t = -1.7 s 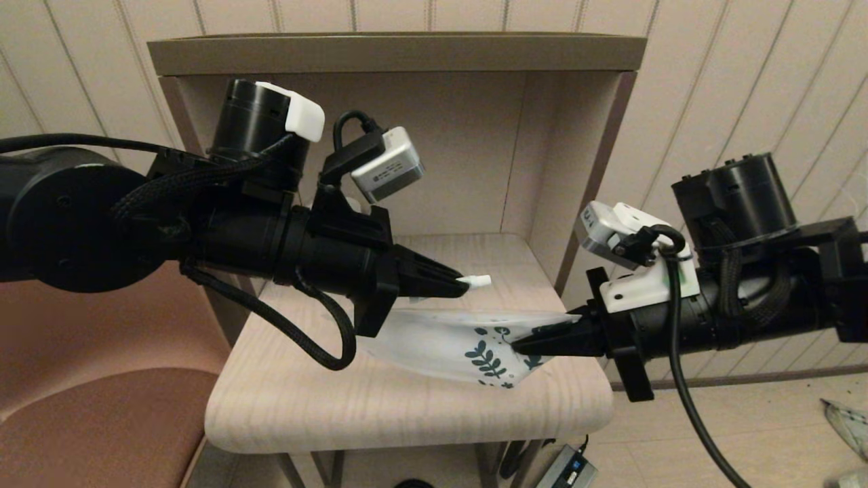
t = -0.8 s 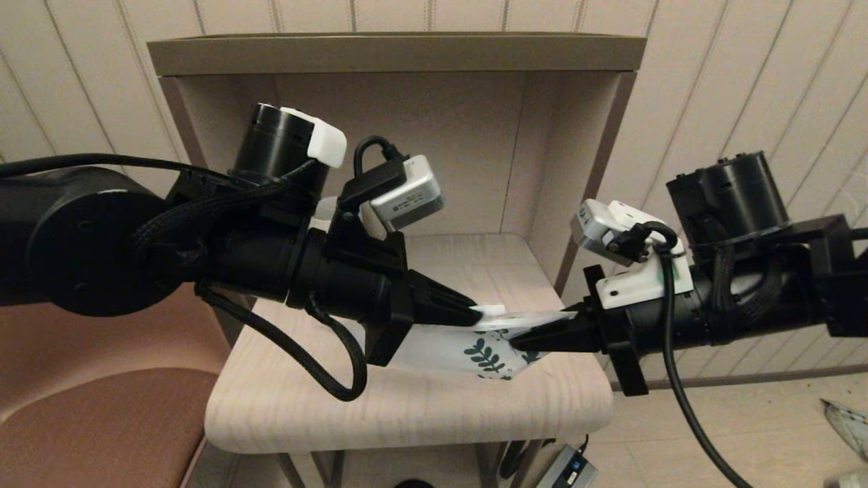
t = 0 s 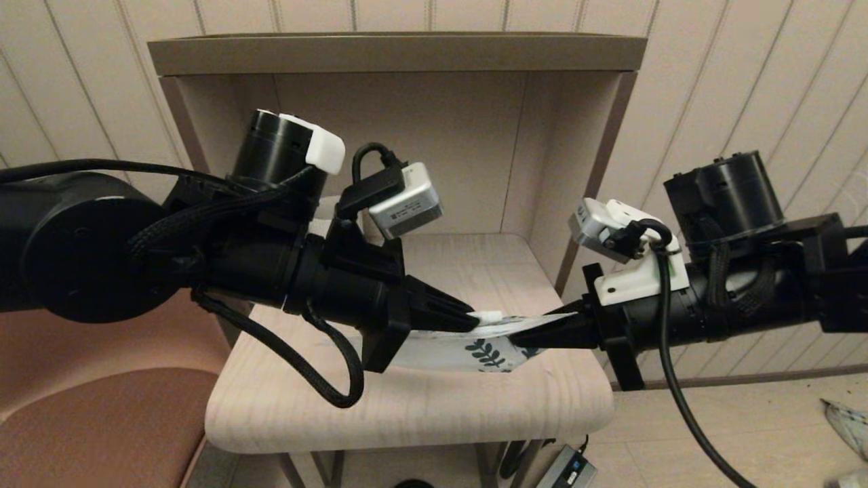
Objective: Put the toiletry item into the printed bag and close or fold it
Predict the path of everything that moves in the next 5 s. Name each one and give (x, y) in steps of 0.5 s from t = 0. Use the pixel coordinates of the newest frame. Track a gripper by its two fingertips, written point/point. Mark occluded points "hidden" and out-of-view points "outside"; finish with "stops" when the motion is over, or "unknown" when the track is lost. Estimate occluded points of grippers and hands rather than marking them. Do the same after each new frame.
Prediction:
small white toiletry tube: (467, 319) (464, 313) (462, 316) (469, 299) (465, 304) (465, 303) (462, 313) stops
robot's left gripper: (478, 316)/(479, 318) (477, 312)/(477, 314) (474, 312)/(475, 315) (480, 294)/(480, 296) (476, 300)/(477, 302) (477, 299)/(477, 301) (474, 310)/(475, 312) (475, 315)/(476, 317) (472, 314)/(473, 316) (468, 315)/(469, 317) (469, 308)/(469, 310)

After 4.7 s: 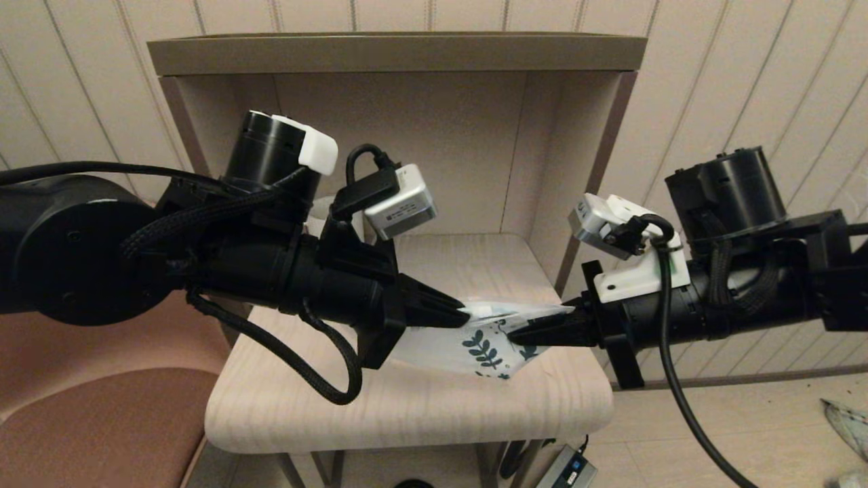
small white toiletry tube: (458, 316) (458, 315) (457, 314) (455, 314) (448, 317) (442, 323) (438, 329) (434, 335) hidden hidden hidden
white leaf-print zip bag: (456, 336) (459, 340) (462, 345) (462, 346) (452, 349) (445, 352) (446, 351) (448, 350) (449, 352) (454, 335) (460, 315)
robot's left gripper: (468, 311)/(469, 313) (468, 308)/(469, 310) (469, 306)/(469, 308) (468, 309)/(468, 311) (460, 310)/(461, 312) (452, 317)/(453, 319) (447, 333)/(448, 336) (446, 320)/(450, 337) (442, 274)/(460, 347) (352, 237)/(367, 328) (300, 277)/(294, 383)
robot's right gripper: (511, 340)/(512, 337) (510, 348)/(510, 345) (510, 357)/(510, 354) (505, 361)/(505, 358) (496, 363)/(496, 360) (488, 366)/(488, 363) (491, 365)/(491, 361) (493, 367)/(493, 363) (496, 371)/(496, 367) (506, 369)/(506, 365) (541, 347)/(541, 343)

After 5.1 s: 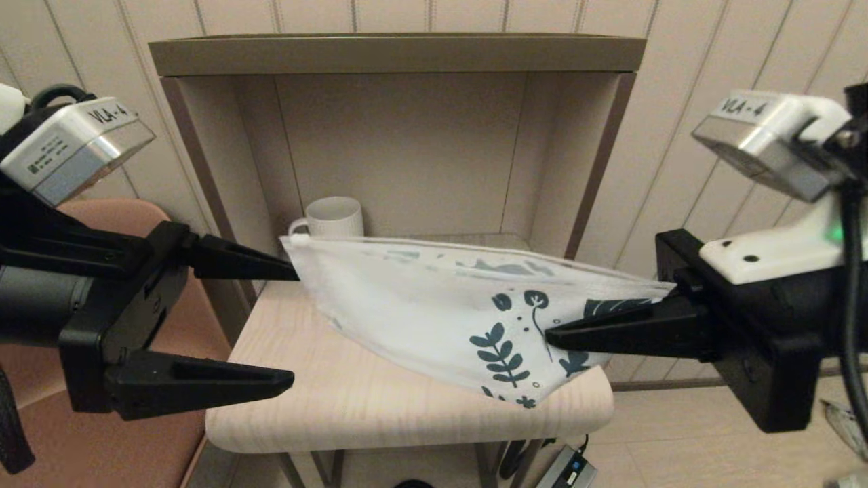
white leaf-print zip bag: (461, 312) (467, 282) (474, 252) (439, 265) (427, 271) (422, 275) (412, 285) stops
robot's left gripper: (301, 271)/(292, 376) (333, 242)/(318, 324) (337, 215)/(320, 262) (329, 220)/(310, 276) (337, 247)/(326, 300) (342, 248)/(329, 300) (349, 242)/(334, 294) (348, 240)/(332, 294) (350, 242)/(327, 301) (354, 237)/(332, 308) (347, 221)/(334, 297)
robot's right gripper: (545, 340)/(544, 336) (539, 270)/(537, 267) (557, 254)/(556, 252) (510, 273)/(510, 271) (508, 283)/(507, 281) (513, 289)/(512, 286) (500, 303)/(499, 300) (493, 304)/(491, 301) (489, 296)/(488, 294) stops

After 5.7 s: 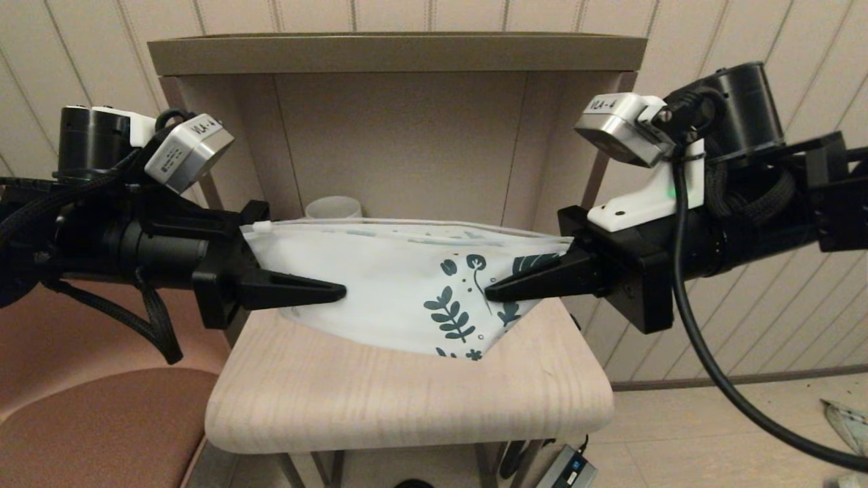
white leaf-print zip bag: (403, 282) (410, 283) (408, 281) (411, 282) (425, 277) (422, 280) (421, 284) (438, 299) (461, 306) (469, 309) (473, 314)
robot's left gripper: (351, 245)/(344, 285) (355, 270)/(354, 272) (355, 277)/(354, 279) (356, 279)/(356, 281) (362, 282)/(362, 283) (362, 284)/(361, 285) (363, 285)/(363, 287) (382, 304)/(382, 306) (406, 299)/(406, 300) (414, 305)/(414, 306) (431, 313)/(431, 314)
robot's right gripper: (486, 296)/(485, 294) (485, 298)/(484, 296) (483, 292)/(483, 289) (481, 292)/(481, 290) (497, 273)/(497, 271) (496, 288)/(495, 285) (498, 309)/(493, 267) (509, 276)/(502, 223) (448, 291)/(451, 231) (425, 316)/(430, 245) (417, 306)/(427, 230)

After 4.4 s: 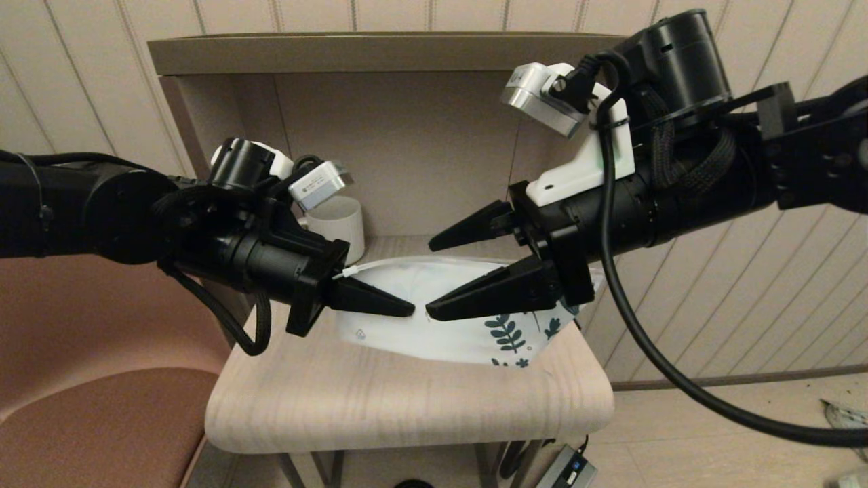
robot's left gripper: (413, 304)/(413, 305) (428, 314)/(428, 315) (431, 316)/(431, 317) (432, 309)/(432, 310) (429, 307)/(429, 308) (428, 302)/(428, 303) (425, 298)/(425, 299) (425, 300)/(425, 301) (425, 300)/(425, 301) (424, 300)/(425, 301) (423, 295)/(424, 312)
robot's right gripper: (426, 314)/(432, 246) (415, 307)/(425, 231) (441, 296)/(446, 225) (431, 320)/(437, 241) (462, 305)/(462, 234) (504, 307)/(496, 252) (488, 319)/(484, 265) (484, 324)/(480, 270) (482, 316)/(483, 287) (480, 304)/(480, 302) (480, 306)/(480, 304)

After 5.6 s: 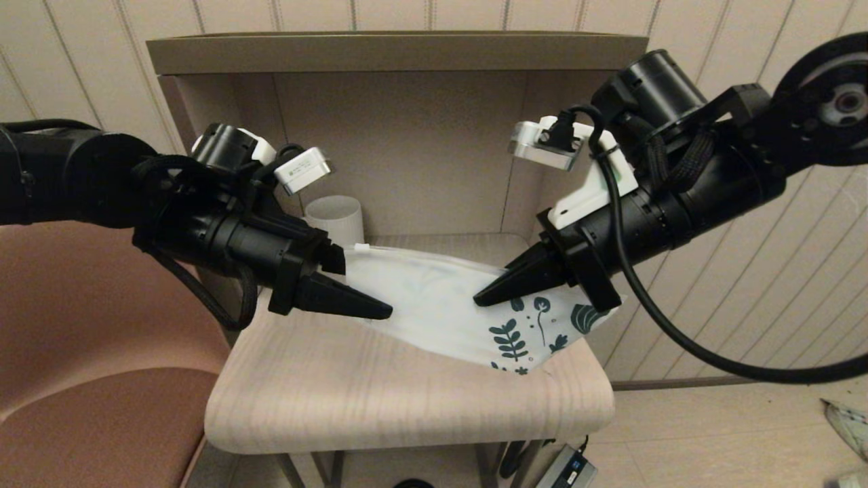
white leaf-print zip bag: (472, 308) (469, 306) (465, 304) (461, 302) (460, 301) (457, 302) (457, 310) (461, 307) (466, 301) (475, 309) (486, 321)
robot's left gripper: (389, 276)/(390, 309) (396, 259)/(397, 313) (393, 254)/(393, 315) (403, 261)/(403, 327) (408, 264)/(409, 324) (408, 289)/(408, 292) (406, 299)/(406, 300) (406, 300)/(406, 302) (413, 296)/(413, 298) (442, 289)/(443, 290) (448, 306)/(448, 307)
robot's right gripper: (477, 303)/(477, 300) (474, 301)/(474, 299) (468, 300)/(468, 298) (464, 299)/(464, 296) (463, 297)/(464, 295) (464, 299)/(464, 297) (464, 298)/(464, 296) (461, 308)/(464, 279) (401, 315)/(414, 266) (388, 294)/(413, 243) (400, 310)/(421, 243)

